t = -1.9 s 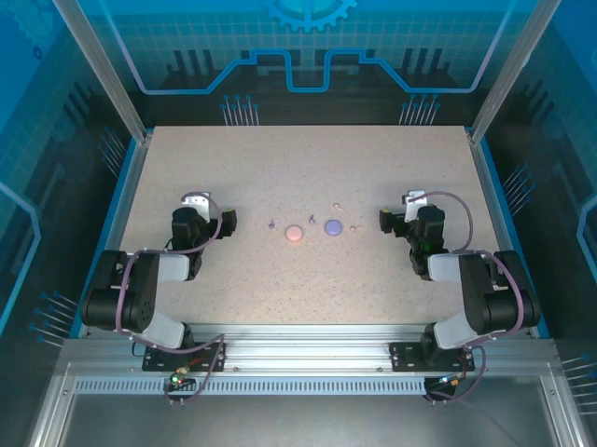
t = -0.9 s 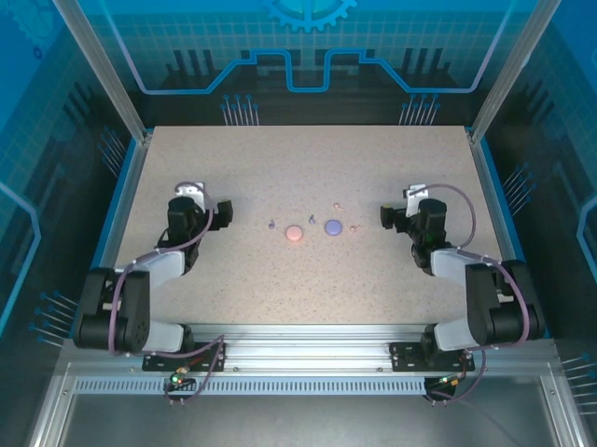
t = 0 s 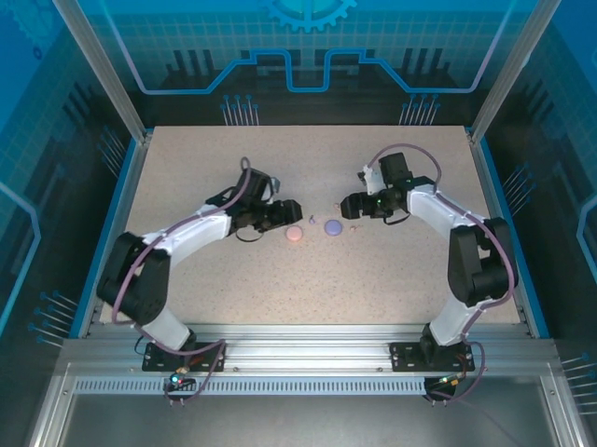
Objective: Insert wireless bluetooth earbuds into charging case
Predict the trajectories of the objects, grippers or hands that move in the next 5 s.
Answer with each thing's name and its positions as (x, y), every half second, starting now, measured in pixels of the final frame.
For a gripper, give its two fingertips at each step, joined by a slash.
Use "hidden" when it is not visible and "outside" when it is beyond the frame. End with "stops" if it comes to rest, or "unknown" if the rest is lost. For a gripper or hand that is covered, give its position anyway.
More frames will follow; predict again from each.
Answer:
purple round charging case: (333, 227) (333, 227) (333, 227) (333, 227) (334, 227) (335, 216) (336, 197) (337, 188) (336, 192) stops
robot's left gripper: (278, 218)/(298, 214) (312, 228)/(325, 223) (320, 229)/(332, 224) (321, 230)/(333, 224) (327, 229)/(337, 224) (333, 225)/(337, 223) (329, 196)/(334, 196) (330, 184)/(334, 187) (330, 188)/(333, 191) stops
robot's right gripper: (346, 212)/(367, 213) (342, 215)/(352, 216) (339, 220)/(347, 222) (340, 224)/(345, 225) (341, 224)/(345, 225) (342, 223)/(347, 224) (353, 195)/(362, 196) (350, 196)/(356, 194) (348, 192)/(350, 189) (343, 193)/(345, 189) (340, 199)/(341, 195)

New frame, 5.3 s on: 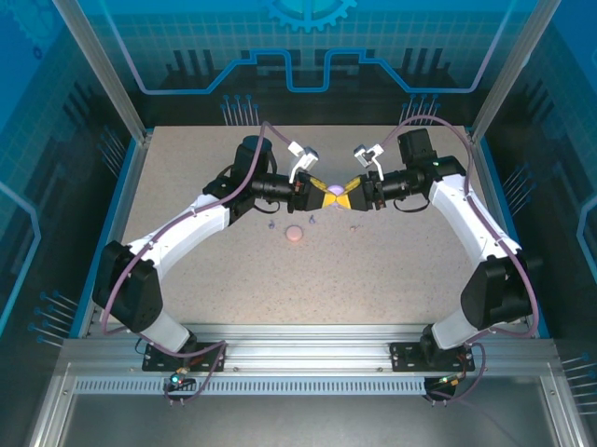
purple round charging case: (335, 195) (335, 195) (331, 189) (312, 274) (337, 286) (335, 295) (337, 293) (334, 290) (331, 287) (329, 285) (327, 284)
robot's left gripper: (332, 190)/(334, 194) (332, 190)/(334, 194) (329, 184)/(332, 190) (324, 184)/(327, 187) (295, 210)/(303, 211) (302, 260)/(311, 261) (312, 287)/(322, 287) (321, 290)/(329, 290) (321, 291)/(329, 290) (314, 274)/(324, 273) (316, 275)/(327, 274)
robot's right gripper: (338, 201)/(339, 198) (338, 200)/(340, 196) (343, 193)/(344, 193) (345, 199)/(346, 198) (353, 220)/(360, 219) (354, 271)/(364, 272) (349, 293)/(358, 295) (343, 292)/(349, 293) (337, 277)/(343, 278) (342, 286)/(351, 288) (336, 286)/(344, 289)

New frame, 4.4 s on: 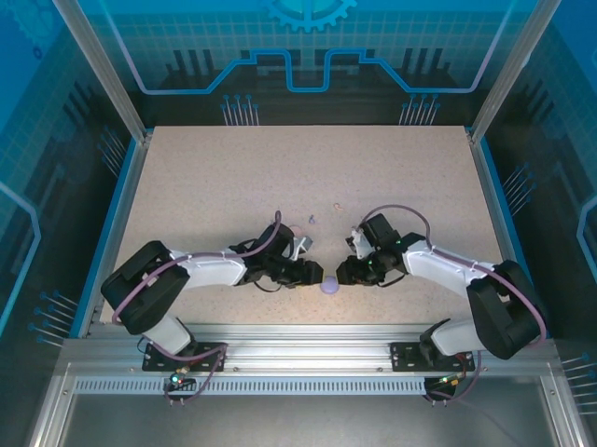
purple round charging case: (329, 285) (328, 284) (326, 283) (325, 282) (325, 282) (325, 282) (328, 282) (321, 257) (314, 231) (322, 232) (329, 229)
robot's left gripper: (314, 278)/(324, 278) (316, 275)/(327, 274) (315, 277)/(325, 277) (317, 278)/(326, 277) (318, 278)/(326, 277) (320, 278)/(327, 277) (325, 279)/(331, 278) (323, 265)/(327, 265) (306, 222)/(310, 226) (320, 225)/(322, 229) (327, 224)/(329, 229)
robot's right gripper: (341, 281)/(350, 282) (337, 286)/(344, 289) (334, 283)/(340, 286) (333, 283)/(338, 285) (334, 283)/(339, 285) (334, 283)/(339, 285) (335, 282)/(340, 284) (345, 260)/(356, 261) (346, 221)/(354, 215) (337, 228)/(340, 219) (334, 231)/(338, 223)

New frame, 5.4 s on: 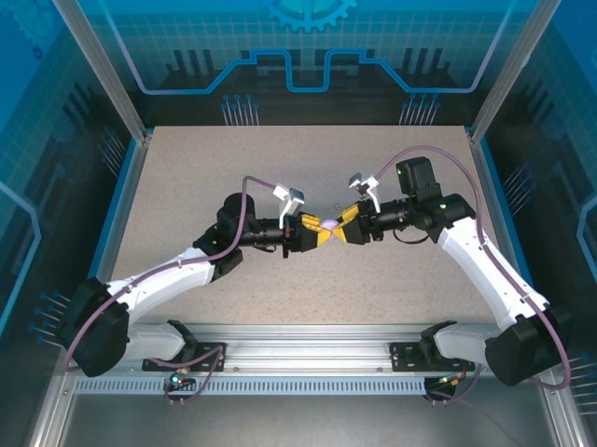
robot's right gripper: (335, 231)/(338, 224) (336, 232)/(336, 229) (339, 230)/(341, 227) (341, 233)/(342, 230) (340, 234)/(341, 231) (341, 235)/(342, 232) (338, 232)/(341, 226) (336, 227)/(341, 218) (336, 229)/(342, 217) (336, 229)/(344, 216) (337, 227)/(346, 214)

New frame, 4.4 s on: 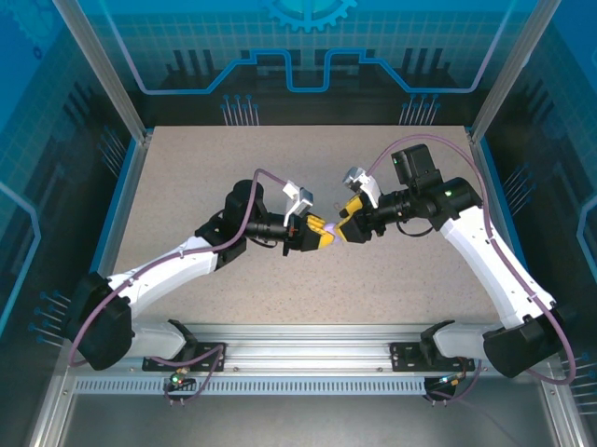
purple round charging case: (332, 233) (332, 232) (333, 231) (333, 228) (329, 218) (326, 216) (324, 217) (321, 217) (315, 215) stops
robot's left gripper: (332, 228)/(332, 232) (332, 228)/(332, 232) (331, 230)/(332, 234) (331, 229)/(331, 233) (331, 216)/(332, 220) (323, 214)/(323, 218) (323, 215)/(323, 219) (322, 216)/(323, 220) (312, 212)/(313, 216) stops
robot's right gripper: (337, 229)/(344, 216) (337, 228)/(345, 215) (340, 219)/(351, 206) (346, 210)/(360, 199) (362, 206)/(380, 202) (357, 223)/(370, 221) (356, 216)/(363, 215) (340, 213)/(347, 211) (316, 213)/(323, 211) (309, 213)/(316, 211) (319, 217)/(325, 215)

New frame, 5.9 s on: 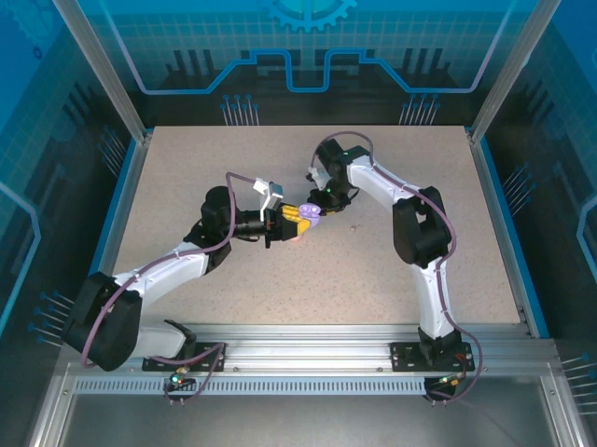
purple earbud: hidden hidden hidden (337, 240) (342, 250) stops
robot's right gripper: (315, 217)/(326, 215) (311, 222)/(324, 218) (315, 221)/(321, 219) (334, 240)/(338, 238) (338, 256)/(349, 251) (347, 250)/(353, 248) (345, 248)/(350, 246) (334, 252)/(340, 249) (336, 244)/(349, 242) (336, 249)/(352, 253) (335, 249)/(350, 255)

